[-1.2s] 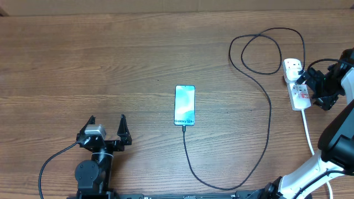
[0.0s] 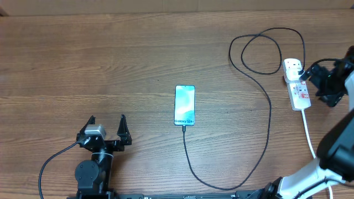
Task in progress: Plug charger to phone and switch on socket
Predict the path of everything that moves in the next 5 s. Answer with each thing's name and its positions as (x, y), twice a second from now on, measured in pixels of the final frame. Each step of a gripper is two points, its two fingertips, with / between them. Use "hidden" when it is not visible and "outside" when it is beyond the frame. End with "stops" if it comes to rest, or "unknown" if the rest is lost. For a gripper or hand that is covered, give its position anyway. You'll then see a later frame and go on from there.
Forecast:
robot's right gripper: (302, 77)/(321, 96) (313, 59)/(336, 78) (269, 60)/(294, 71) (240, 106)/(263, 110) (242, 103)/(266, 105) (242, 117)/(266, 118) (243, 123)/(267, 125) (244, 122)/(269, 123) (247, 115)/(274, 114) (248, 113)/(277, 109) (248, 113)/(277, 109)

